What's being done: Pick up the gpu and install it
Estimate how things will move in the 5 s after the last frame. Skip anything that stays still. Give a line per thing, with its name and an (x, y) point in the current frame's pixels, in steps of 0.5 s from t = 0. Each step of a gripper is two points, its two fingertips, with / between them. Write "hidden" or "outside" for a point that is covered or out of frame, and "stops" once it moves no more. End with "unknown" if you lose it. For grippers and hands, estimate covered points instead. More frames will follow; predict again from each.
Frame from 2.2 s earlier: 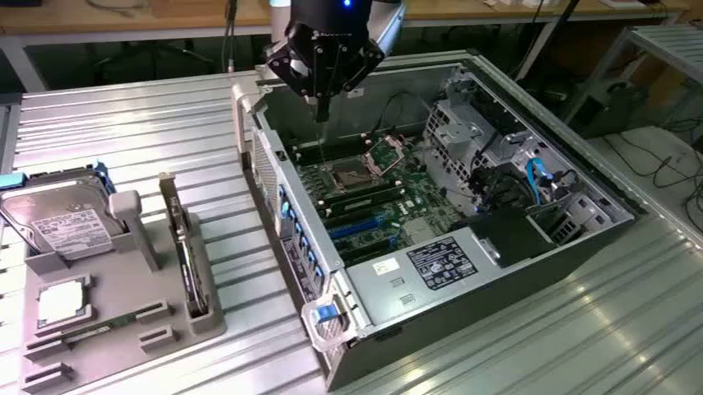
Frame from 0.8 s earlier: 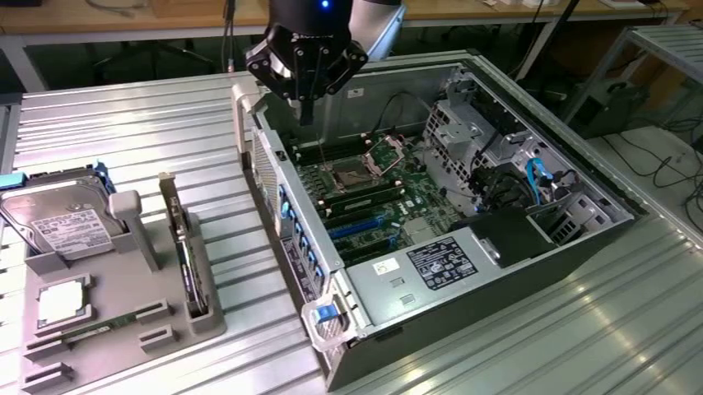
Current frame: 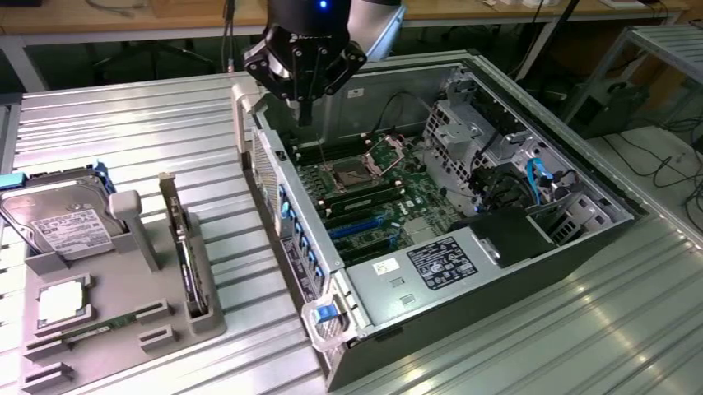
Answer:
gripper: (303, 121)/(303, 121) (302, 122)/(302, 122) (301, 122)/(301, 122) (300, 123)/(300, 123) (299, 123)/(298, 123) (298, 124)/(297, 124) (296, 125)/(296, 125) (295, 125)/(295, 125) (294, 126)/(294, 126) stops

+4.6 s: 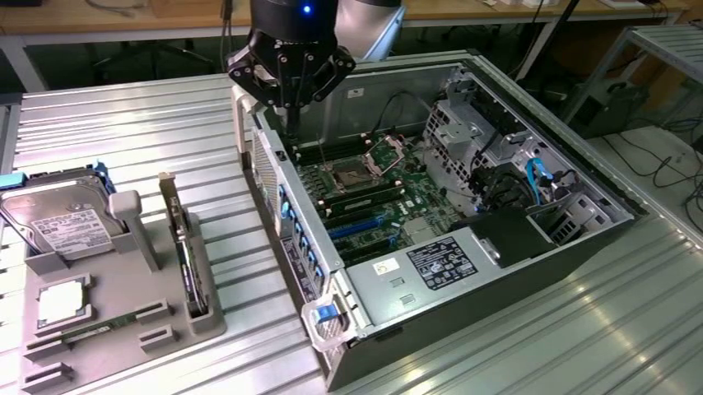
gripper: (292, 128)/(291, 128) (290, 129)/(289, 129) (288, 131)/(287, 131) (286, 133)/(286, 133) (284, 134)/(284, 134) (280, 137)/(279, 137) (277, 139)/(277, 139) (276, 141)/(276, 141) (275, 143)/(274, 143) (273, 146)/(272, 146) (271, 148)/(270, 148)

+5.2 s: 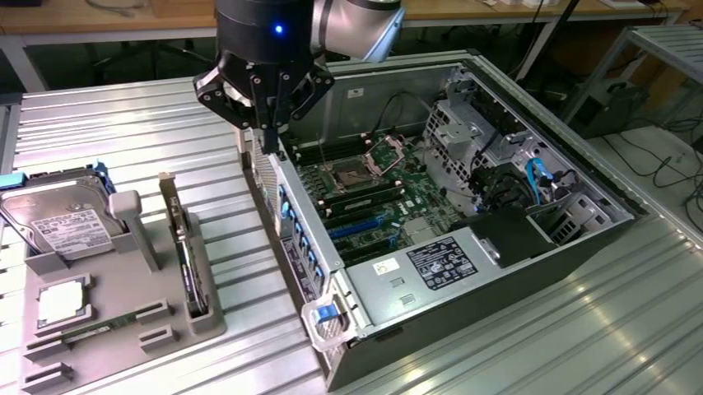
gripper: (270, 148)/(270, 148) (269, 150)/(268, 150) (267, 152)/(267, 152) (266, 154)/(265, 154) (264, 157)/(264, 157) (263, 159)/(263, 159) (262, 160)/(261, 161) (260, 162)/(260, 163) (259, 165)/(258, 165) (257, 168)/(256, 168) (253, 171)/(253, 171)

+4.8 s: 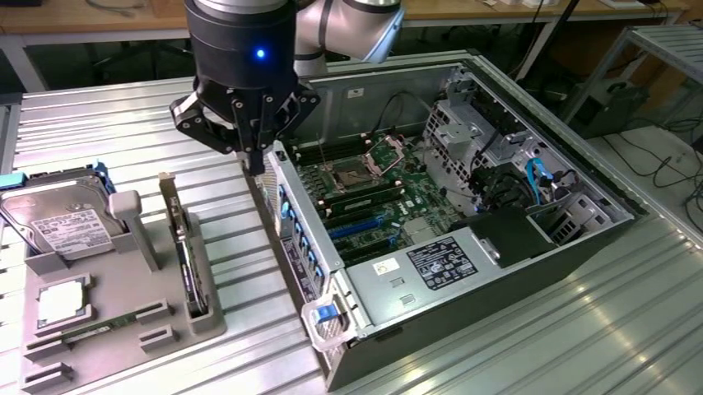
gripper: (255, 170)/(255, 170) (248, 172)/(248, 172) (232, 176)/(232, 176) (223, 178)/(222, 178) (210, 179)/(210, 179) (197, 182)/(196, 183) (184, 186)/(183, 186) (169, 190)/(168, 190) (154, 194)/(154, 194) stops

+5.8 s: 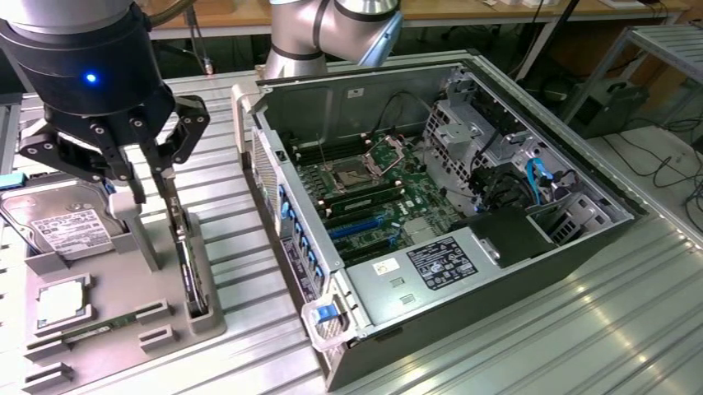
gripper: (155, 194)/(150, 195) (173, 188)/(131, 199) (176, 187)/(127, 199) (178, 192)/(129, 204) (179, 195)/(131, 208) (186, 197)/(127, 213) (188, 200)/(127, 217) (189, 205)/(130, 222) (190, 208)/(131, 224) (191, 211)/(133, 227) (192, 214)/(135, 230)

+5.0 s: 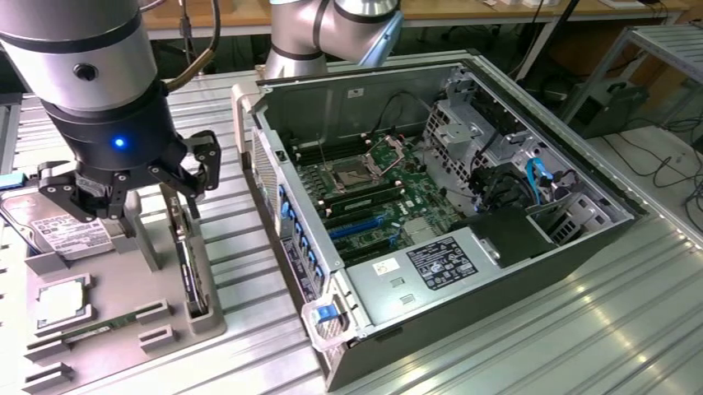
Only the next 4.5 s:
gripper: (192, 214)/(135, 230) (193, 219)/(137, 235) (194, 223)/(139, 239) (195, 226)/(141, 242) (197, 230)/(143, 246) (198, 234)/(145, 250) (200, 240)/(149, 256) (201, 244)/(151, 260) (204, 250)/(155, 266) (208, 256)/(160, 271)

